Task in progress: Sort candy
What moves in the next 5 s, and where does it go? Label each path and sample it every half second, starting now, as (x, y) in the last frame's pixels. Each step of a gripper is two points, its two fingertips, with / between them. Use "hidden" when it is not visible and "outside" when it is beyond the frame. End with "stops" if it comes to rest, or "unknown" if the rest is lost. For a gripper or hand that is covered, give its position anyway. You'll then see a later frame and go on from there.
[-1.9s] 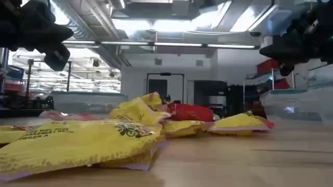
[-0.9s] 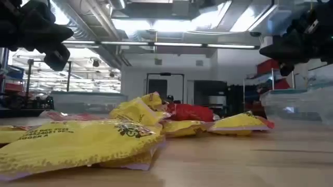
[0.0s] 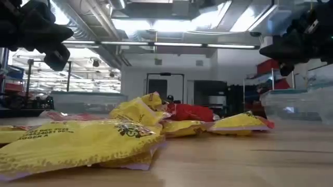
clear plastic container with teal lid: (88, 104) (88, 104) (88, 104) (88, 104) (88, 104) (88, 104) (88, 104) (88, 104) (88, 104) (85, 104) (60, 100)
left gripper: (73, 32)/(73, 34) (73, 32)/(73, 34) (73, 32)/(73, 34) (75, 20)/(75, 22) outside outside (119, 27)/(126, 30) (114, 63)/(122, 63) (114, 91)/(117, 91) (112, 98)/(114, 99) (114, 89)/(116, 89)
right gripper: (260, 51)/(260, 52) outside outside outside (223, 0)/(223, 0) (226, 2)/(226, 3) stops

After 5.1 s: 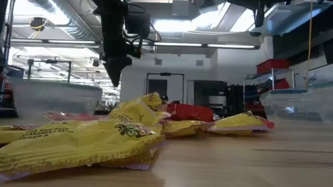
clear plastic container with teal lid: (55, 99) (55, 100) (55, 100) (57, 101) (62, 97) (78, 97) (100, 102) (100, 102) (100, 102) (92, 101) (61, 94)
left gripper: (115, 86)/(117, 87) (106, 76)/(108, 76) (94, 84)/(96, 84) (80, 96)/(83, 96) (85, 98)/(88, 98) (100, 89)/(102, 89) (112, 76)/(116, 76) (86, 79)/(94, 77) (73, 98)/(75, 98) (79, 99)/(81, 99) (87, 98)/(89, 98)

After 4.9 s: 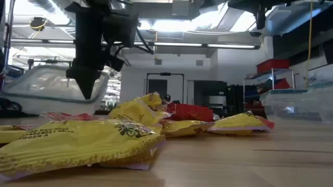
clear plastic container with teal lid: (58, 94) (71, 97) (76, 103) (76, 103) (78, 103) (76, 103) (68, 99) (83, 103) stops
left gripper: (86, 99)/(88, 99) (89, 95)/(91, 95) (100, 90)/(102, 90) (102, 72)/(105, 72) (96, 95)/(98, 95) (98, 102)/(99, 102) (106, 98)/(107, 98) (116, 88)/(118, 88) (110, 88)/(111, 88) (94, 94)/(96, 94) (92, 102)/(95, 103)
right gripper: (228, 5)/(228, 7) (228, 5)/(228, 7) (228, 6)/(228, 7) (229, 15)/(229, 17) (229, 13)/(229, 15) stops

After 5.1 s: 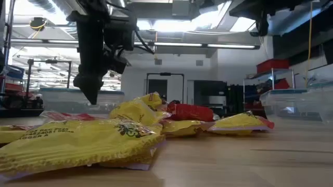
clear plastic container with teal lid: (81, 103) (80, 103) (86, 101) (95, 97) (97, 91) (99, 86) (66, 84) (23, 83) (4, 94) (0, 95) (0, 95)
left gripper: (93, 104)/(95, 104) (93, 100)/(95, 100) (100, 97)/(102, 97) (107, 91)/(109, 91) (107, 82)/(109, 82) (106, 73)/(108, 73) (71, 65)/(75, 65) (28, 56)/(33, 57) (5, 68)/(6, 69) (0, 68)/(0, 69) outside

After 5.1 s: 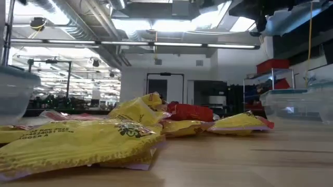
yellow candy packet with date stamp: (81, 146) (81, 146) (112, 144) (147, 130) (181, 116) (184, 113) (177, 114) (176, 115) (179, 116) (181, 116) (182, 116)
yellow candy packet: (125, 157) (125, 157) (145, 151) hidden hidden hidden hidden hidden hidden hidden hidden
yellow candy packet: (136, 113) (136, 113) (136, 113) (141, 114) (145, 114) (151, 115) (150, 114) (150, 114) (154, 113) stops
yellow candy packet: (148, 102) (148, 102) (148, 102) hidden hidden hidden (168, 108) (168, 108) (169, 108) stops
yellow candy packet: (183, 128) (183, 128) (183, 128) (191, 125) (199, 122) (194, 120) (191, 119) (190, 119) (191, 119) stops
yellow candy packet: (238, 124) (238, 124) (238, 124) (244, 124) (250, 124) stops
yellow candy packet: (8, 135) (8, 135) hidden hidden (8, 135) (8, 135) (8, 135) (13, 133) (35, 126) (41, 125) (60, 121)
red candy packet: (190, 113) (190, 113) (190, 113) (200, 115) (209, 116) (204, 116) stops
red candy packet: (255, 123) (255, 123) (255, 123) (261, 123) (268, 123) stops
flat red candy wrapper: (73, 118) (73, 118) (75, 119) (79, 120) (82, 121) (82, 122) (82, 122) (87, 123) (103, 122) (103, 120) (109, 120)
red and silver candy wrapper: (55, 133) (55, 133) hidden hidden (60, 133) (60, 133) (60, 133) (69, 133) (81, 126) (83, 123) (72, 121)
left gripper: outside outside (26, 160)/(34, 161) (99, 146)/(105, 146) (173, 132)/(176, 131) (182, 126)/(185, 125) (97, 71)/(101, 71) (15, 118)/(16, 118) (92, 129)/(97, 128) (118, 109)/(122, 108) (110, 112)/(114, 111)
right gripper: (229, 12)/(229, 14) (229, 9)/(229, 11) (250, 0)/(252, 0) outside outside outside outside outside outside outside outside

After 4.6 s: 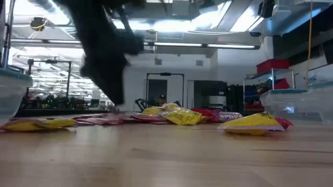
yellow candy packet with date stamp: (182, 116) (182, 116) (182, 116) (181, 116) (181, 116) (180, 116) (174, 115) (169, 114) stops
yellow candy packet: (156, 112) (156, 112) (156, 112) (156, 112) (156, 112) (156, 112) (152, 112) (148, 112) stops
yellow candy packet: (171, 109) (171, 109) (171, 109) (171, 109) (171, 109) (171, 109) (166, 109) (161, 109) stops
yellow candy packet: (194, 119) (194, 119) (194, 119) (194, 119) (194, 119) (194, 119) (187, 118) (181, 118) stops
yellow candy packet: (251, 124) (251, 124) (251, 124) (249, 124) (246, 125) (243, 125) (224, 122) (205, 118) (201, 117) stops
yellow candy packet: (41, 125) (65, 120) (88, 115) stops
flat red candy wrapper: (101, 120) (111, 119) (120, 119) stops
red and silver candy wrapper: (83, 122) (69, 121) (55, 121) (57, 120) (59, 119) stops
left gripper: (119, 105)/(123, 104) (108, 114)/(112, 113) (97, 123)/(100, 122) (156, 125)/(160, 124) (216, 127)/(220, 126) (276, 130)/(279, 128) (276, 104)/(279, 102) (277, 78)/(279, 75) (276, 114)/(278, 112) (268, 111)/(270, 109) (261, 116)/(264, 114)

